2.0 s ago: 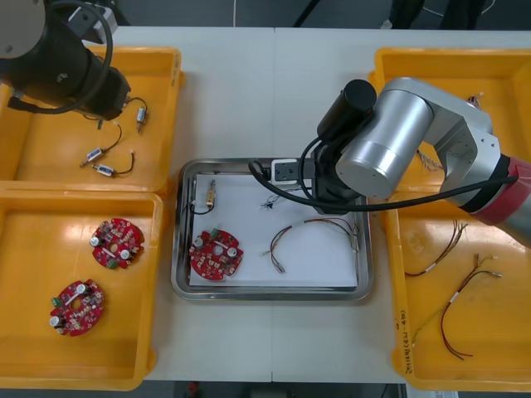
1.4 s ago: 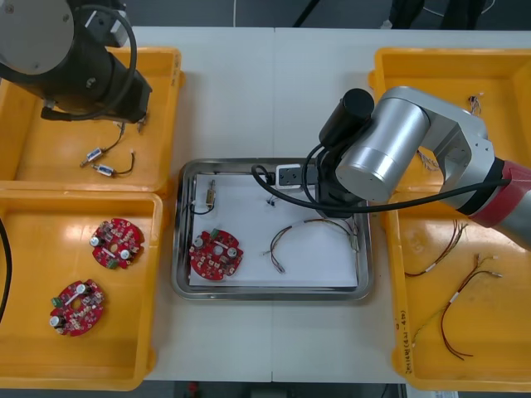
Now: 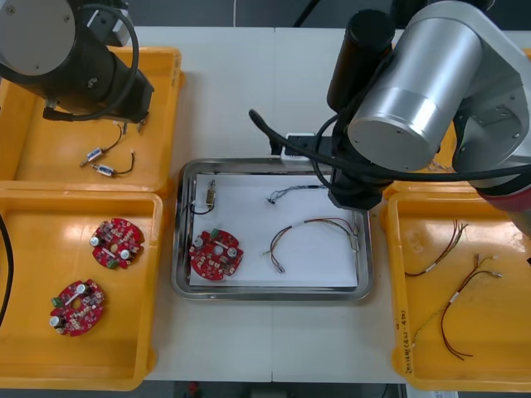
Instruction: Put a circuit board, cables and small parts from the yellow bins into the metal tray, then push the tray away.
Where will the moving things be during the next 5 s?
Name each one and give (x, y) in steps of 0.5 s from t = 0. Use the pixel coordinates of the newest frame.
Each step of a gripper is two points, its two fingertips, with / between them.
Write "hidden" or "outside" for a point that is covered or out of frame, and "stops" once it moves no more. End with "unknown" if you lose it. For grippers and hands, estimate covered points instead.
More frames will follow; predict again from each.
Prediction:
blue solenoid with wire: (124, 117) (133, 119) (178, 136) hidden hidden hidden hidden (241, 201) stops
robot's left gripper: (134, 113)/(125, 112) (142, 115)/(133, 114) (187, 133)/(178, 133) (229, 171)/(220, 170) (238, 194)/(230, 193) (247, 204)/(236, 203) (255, 202)/(229, 200) (240, 181)/(212, 182) (180, 151)/(149, 156) (114, 143)/(82, 144) (63, 173)/(30, 174)
robot's right gripper: (342, 199)/(347, 170) (365, 175)/(381, 149) (429, 161)/(454, 144) (500, 174)/outside outside outside (529, 208)/outside (529, 208)/outside (525, 210)/outside (454, 222)/(483, 215) (388, 222)/(411, 204)

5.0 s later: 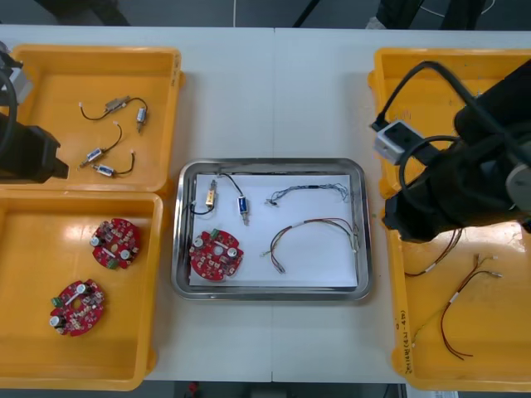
robot's left gripper: (63, 173)/(30, 174) (32, 202)/outside (31, 211)/outside stops
robot's right gripper: (388, 222)/(411, 204) (337, 244)/(355, 219) (311, 264)/(323, 235) (280, 268)/(285, 238) (281, 287)/(281, 257) (271, 297)/(272, 267) (277, 308)/(276, 278) (276, 310)/(275, 281) (277, 306)/(276, 278) (277, 306)/(276, 277) (275, 295)/(275, 287)

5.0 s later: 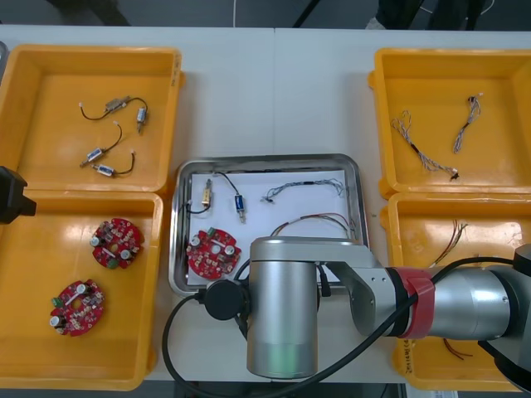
metal tray: (269, 226) (266, 216) (266, 198) (269, 180) (274, 163) (277, 147) (277, 133) (273, 123) (272, 112) (273, 99) (276, 90)
red circuit board: (213, 254) (211, 245) (211, 228) (215, 209) (220, 191) (223, 172) (224, 157) (221, 146) (220, 136) (222, 124) (226, 114)
yellow solenoid with wire: (204, 198) (201, 190) (201, 176) (205, 159) (212, 141) (217, 124) (219, 111) (215, 101) (214, 91) (216, 80) (220, 70)
blue solenoid with wire: (237, 200) (235, 191) (235, 176) (239, 159) (244, 142) (249, 126) (250, 113) (247, 102) (245, 93) (247, 82) (250, 72)
grey twisted cable: (304, 188) (300, 179) (299, 163) (302, 148) (306, 132) (310, 117) (311, 106) (307, 97) (304, 86) (305, 76) (308, 67)
multicoloured cable: (308, 233) (305, 224) (304, 206) (307, 189) (312, 172) (315, 156) (317, 147) hidden hidden hidden (312, 98)
robot's right gripper: (275, 295)/(275, 287) (272, 287)/(272, 278) (275, 265)/(274, 257) (277, 244)/(276, 237) (280, 225)/(280, 218) (283, 203)/(283, 197) (281, 189)/(281, 183) (275, 179)/(275, 173) (276, 167)/(276, 161) (277, 151)/(277, 146) (279, 144)/(280, 138)

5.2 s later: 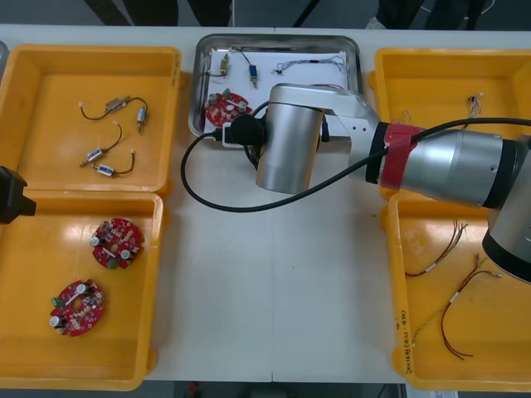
robot's right gripper: (279, 140)/(279, 134) (282, 142)/(282, 129) (284, 146)/(285, 121) (279, 153)/(283, 125) (299, 144)/(311, 114) (337, 131)/(358, 107) (421, 125)/(449, 109) (493, 156)/(525, 148) (512, 202)/outside (522, 241)/outside (513, 242)/outside

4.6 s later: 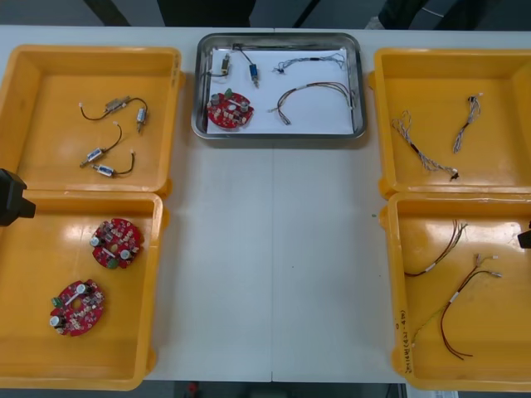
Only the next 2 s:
robot's right gripper: (521, 242)/outside (512, 242)/outside stops

